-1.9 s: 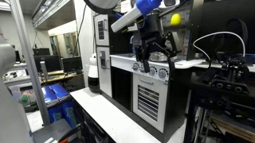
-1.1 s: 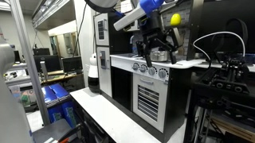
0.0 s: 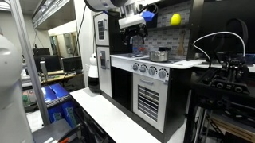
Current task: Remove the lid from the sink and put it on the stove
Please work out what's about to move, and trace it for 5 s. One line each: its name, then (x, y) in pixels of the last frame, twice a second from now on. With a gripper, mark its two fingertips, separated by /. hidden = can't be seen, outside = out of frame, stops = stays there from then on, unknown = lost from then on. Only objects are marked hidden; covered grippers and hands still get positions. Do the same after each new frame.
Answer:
gripper: (143, 44)/(129, 48) (141, 46)/(129, 51) (142, 46)/(131, 52) (146, 49)/(134, 53) (144, 49)/(131, 49) (139, 46)/(128, 43) (140, 52)/(130, 47) (140, 54)/(131, 49) (141, 55)/(132, 50) stops

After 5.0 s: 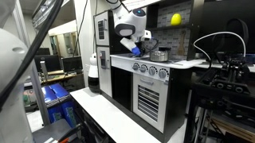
grey round lid: (132, 57) (132, 57) (132, 56) (132, 54) (133, 48) (131, 41) (129, 42) (130, 46) (131, 49) hidden hidden
gripper: (140, 57)/(132, 51) (138, 56)/(134, 53) (135, 54)/(134, 53) (133, 50)/(132, 50) (135, 42)/(135, 41) (133, 32)/(132, 32) (133, 34)/(133, 33) (136, 39)/(135, 38) (133, 32)/(132, 31) (130, 37)/(129, 36) (133, 44)/(132, 43)

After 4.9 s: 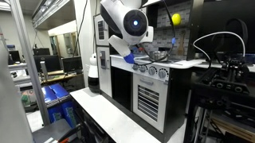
gripper: (131, 42)/(130, 41) (140, 48)/(139, 47) (143, 47)/(142, 47) (143, 47)/(142, 46) (145, 56)/(139, 51) (147, 55)/(136, 50) (142, 51)/(131, 49) (134, 59)/(123, 58) (135, 63)/(123, 65) (123, 70)/(110, 73) (118, 76)/(105, 81)

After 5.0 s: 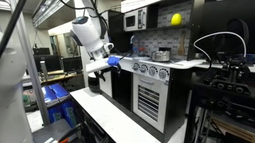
gripper: (118, 76)/(105, 81) (119, 77)/(106, 82) (141, 72)/(127, 77) (158, 70)/(142, 72) (146, 74)/(135, 72) (142, 84)/(138, 79) (155, 96)/(153, 87) (158, 98)/(155, 89) (159, 96)/(157, 86) (154, 99)/(155, 86) (149, 99)/(152, 85)

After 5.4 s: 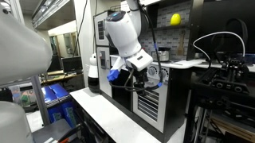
gripper: (145, 95)/(146, 82) (130, 103)/(131, 90) (131, 104)/(131, 91) (133, 99)/(132, 86) (139, 80)/(136, 70) (138, 81)/(132, 72) (136, 81)/(130, 72) (144, 69)/(142, 60) (143, 69)/(147, 58) (139, 73)/(149, 60) (139, 82)/(154, 69)

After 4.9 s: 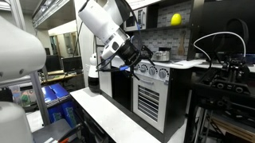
gripper: (139, 79)/(153, 66) (140, 89)/(158, 78) (142, 96)/(161, 84) (143, 86)/(158, 71) (145, 74)/(153, 61) (146, 69)/(148, 57) (146, 70)/(148, 58) (144, 66)/(143, 56) (141, 57)/(137, 49) (139, 59)/(133, 52) (145, 61)/(138, 55)

